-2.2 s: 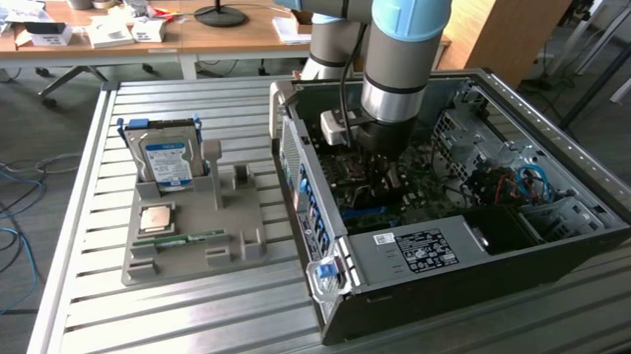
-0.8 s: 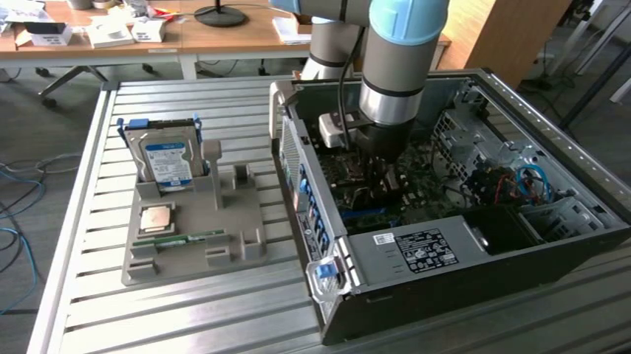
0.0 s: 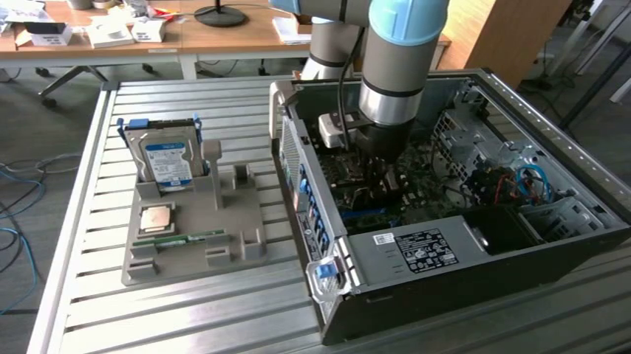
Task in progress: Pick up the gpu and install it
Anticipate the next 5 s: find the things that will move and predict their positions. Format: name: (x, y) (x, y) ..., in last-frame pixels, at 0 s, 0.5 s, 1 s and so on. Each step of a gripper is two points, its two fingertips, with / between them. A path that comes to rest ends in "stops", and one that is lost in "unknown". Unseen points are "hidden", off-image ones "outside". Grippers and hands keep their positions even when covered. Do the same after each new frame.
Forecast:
gripper: (366, 192)/(370, 199) (366, 192)/(370, 200) (366, 190)/(371, 201) (367, 187)/(372, 198) (372, 171)/(377, 182) (375, 163)/(380, 174) (377, 156)/(383, 167) (379, 149)/(385, 160) (381, 144)/(387, 155) stops

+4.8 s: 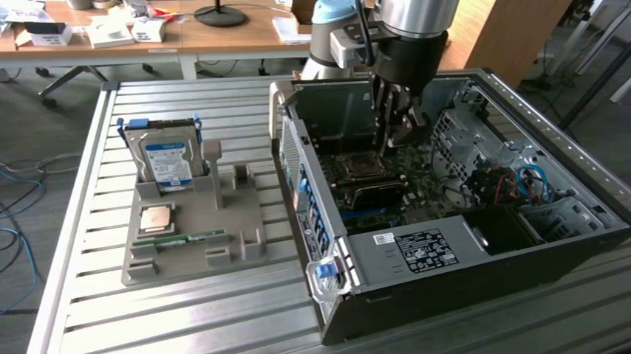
gripper: (381, 142)/(387, 153) (381, 142)/(387, 153) (382, 144)/(386, 151) (384, 148)/(384, 148) (384, 148)/(384, 148) (381, 148)/(381, 149) (379, 150)/(380, 151) (378, 155)/(378, 155) (377, 159)/(377, 159) (375, 163)/(376, 164) (374, 167)/(374, 168)

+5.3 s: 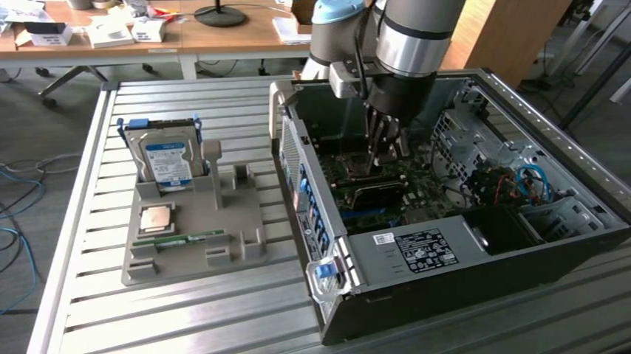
gripper: (373, 170)/(373, 170) (372, 174)/(372, 174) (372, 175)/(372, 175) (370, 172)/(370, 173) (367, 172)/(368, 173) (366, 176)/(366, 176) (366, 176)/(366, 177) (366, 178)/(366, 179) stops

